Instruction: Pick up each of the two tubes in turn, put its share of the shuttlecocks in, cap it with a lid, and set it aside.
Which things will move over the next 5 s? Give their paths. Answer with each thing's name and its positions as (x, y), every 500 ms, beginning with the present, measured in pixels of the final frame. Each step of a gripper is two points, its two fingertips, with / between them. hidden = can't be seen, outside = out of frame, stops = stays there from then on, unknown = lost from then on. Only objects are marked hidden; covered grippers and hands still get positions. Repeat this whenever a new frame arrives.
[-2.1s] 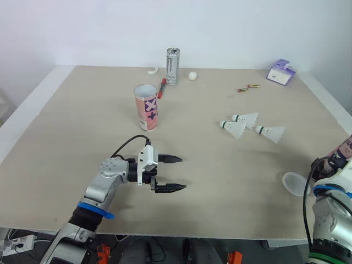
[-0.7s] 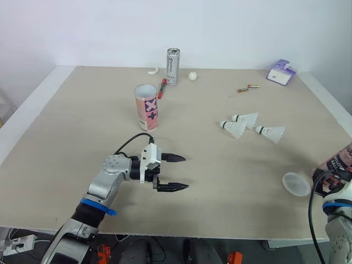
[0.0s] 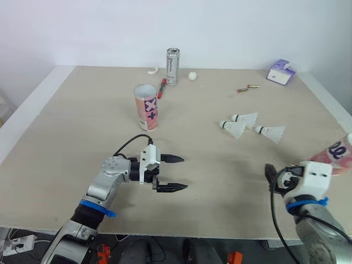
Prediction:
pink tube with X and plus pattern: (147, 107) (147, 107) (149, 106) (149, 106) (149, 106) (149, 106) (152, 107) (161, 118) (170, 128) (177, 138) (181, 146)
left gripper: (184, 160)/(188, 186) (175, 149)/(183, 172) (138, 133)/(155, 142) (138, 128)/(155, 136) (138, 123)/(155, 129) (140, 120)/(158, 124) (145, 119)/(162, 124) (153, 127)/(165, 136) (162, 135)/(169, 148) (168, 143)/(170, 158) (170, 151)/(170, 167)
right gripper: (267, 164)/(294, 166) (218, 143)/(240, 134) (194, 152)/(204, 132) (193, 149)/(203, 129) (191, 145)/(201, 126) (191, 144)/(201, 125) (192, 144)/(202, 125) (196, 146)/(209, 128) (200, 147)/(216, 131) (206, 148)/(223, 133) (214, 148)/(231, 134)

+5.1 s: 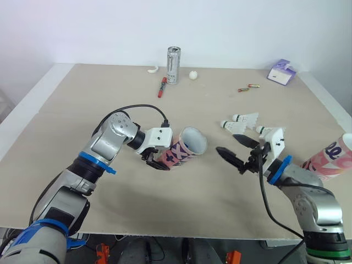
white shuttlecock: (234, 128) (234, 128) (234, 128) (236, 121) (242, 103) (218, 123) hidden hidden hidden hidden hidden
right gripper: (216, 148)/(232, 135) (218, 138)/(234, 128) (221, 128)/(237, 121) (226, 124)/(236, 118) (233, 111)/(239, 108) (215, 135)/(221, 128) (232, 134)/(241, 127) (250, 133)/(262, 126) (268, 132)/(282, 125) (267, 134)/(280, 127) (267, 136)/(277, 129)

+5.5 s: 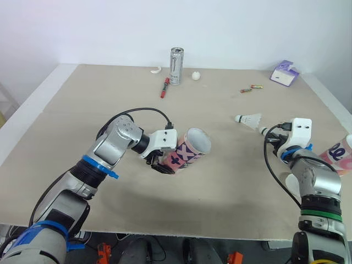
white shuttlecock: (274, 134) (278, 134) (250, 135) (222, 136) (200, 138) (197, 141) (196, 142) stops
white shuttlecock: (248, 120) (248, 120) (248, 120) (248, 120) (248, 120) (248, 120) (248, 120) (248, 120) (248, 120) (246, 120) (234, 123)
right gripper: (267, 137)/(274, 131) (268, 137)/(274, 132) (247, 142)/(252, 134) (226, 147)/(229, 136) (213, 146)/(216, 134) (230, 128)/(245, 120) (243, 117)/(263, 112) (244, 118)/(262, 113) (240, 119)/(254, 114) (233, 120)/(243, 117) (225, 128)/(234, 123)

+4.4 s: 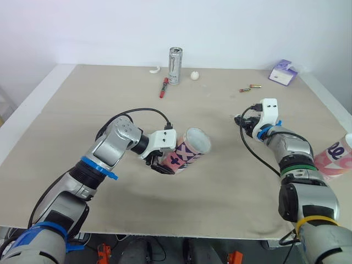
pink tube with X and plus pattern: (186, 150) (186, 150) (185, 149) (185, 149) (185, 149) (185, 149) (185, 149) (185, 149) (186, 148) (189, 147) (195, 151)
pink tube with dark lettering: (331, 160) (331, 160) (331, 160) (331, 160) (331, 160) (331, 160) (331, 160) (331, 160) (333, 160) (338, 162) (338, 163)
white shuttlecock: (248, 120) (236, 122) (224, 125) (210, 130) (194, 140) (194, 140) (194, 140) hidden (192, 141) (192, 139) (197, 143)
left gripper: (176, 156)/(175, 173) (176, 156)/(175, 173) (176, 156)/(175, 173) (176, 156)/(175, 173) (176, 156)/(175, 173) (176, 156)/(176, 172) (176, 156)/(176, 172) (176, 155)/(175, 171) (178, 153)/(178, 170) (187, 152)/(189, 170) (194, 156)/(197, 175)
right gripper: (235, 119)/(245, 116) (227, 127)/(236, 122) (219, 135)/(227, 128) (211, 144)/(217, 131) (206, 152)/(205, 118) (201, 130)/(202, 120) (193, 144)/(191, 141) (188, 146)/(187, 143) (198, 138)/(196, 135) (227, 141)/(228, 138) (255, 161)/(262, 152)

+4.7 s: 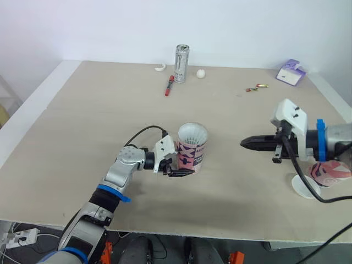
pink tube with X and plus pattern: (191, 148) (198, 153) (202, 156) (203, 156) (203, 157) (203, 157) (205, 154) stops
white shuttlecock: (193, 139) (199, 145) (203, 148) (205, 148) (206, 149) (206, 150) (207, 146) (209, 145) hidden hidden hidden
translucent white round lid: (306, 186) (306, 186) (306, 186) (306, 186) (304, 186) (296, 181) (244, 124) (219, 127) (213, 133) (212, 135) (212, 136)
left gripper: (191, 153)/(195, 172) (197, 158)/(199, 177) (199, 161)/(201, 180) (199, 162)/(201, 181) (199, 162)/(201, 182) (199, 162)/(201, 182) (201, 159)/(202, 178) (204, 158)/(205, 177) stops
right gripper: (240, 145)/(241, 142) (265, 171)/(275, 158) (279, 192)/(295, 176) (283, 200)/(300, 186) (290, 195)/(297, 189) (287, 188)/(290, 185) (246, 139)/(246, 135) (225, 141)/(224, 137) (221, 147)/(219, 143) (220, 148)/(218, 145) (217, 139)/(215, 130)

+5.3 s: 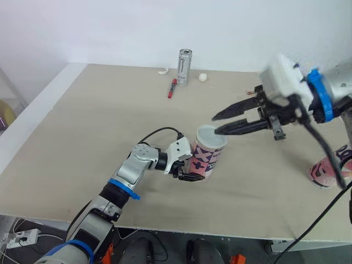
pink tube with X and plus pattern: (207, 153) (208, 153) (208, 153) (208, 153) (207, 154) (206, 154) (205, 154) (203, 154) (195, 152) (189, 153) (190, 155)
translucent white round lid: (212, 136) (212, 137) (212, 137) (212, 138) (211, 138) (210, 140) (209, 141) (207, 141) (199, 139) (192, 141) (192, 143)
left gripper: (204, 158)/(205, 178) (205, 158)/(206, 178) (204, 158)/(206, 178) (204, 158)/(206, 178) (204, 158)/(205, 178) (201, 156)/(202, 180) (193, 155)/(194, 181) (181, 156)/(181, 181) (179, 154)/(180, 181) (173, 155)/(176, 180) (172, 160)/(173, 185)
right gripper: (215, 131)/(212, 119) (206, 129)/(206, 126) (217, 120)/(218, 117) (229, 111)/(231, 108) (236, 114)/(238, 109) (220, 162)/(226, 146) (206, 187)/(215, 165) (193, 179)/(206, 158) (182, 175)/(197, 156) (175, 176)/(191, 156) (178, 180)/(192, 157)

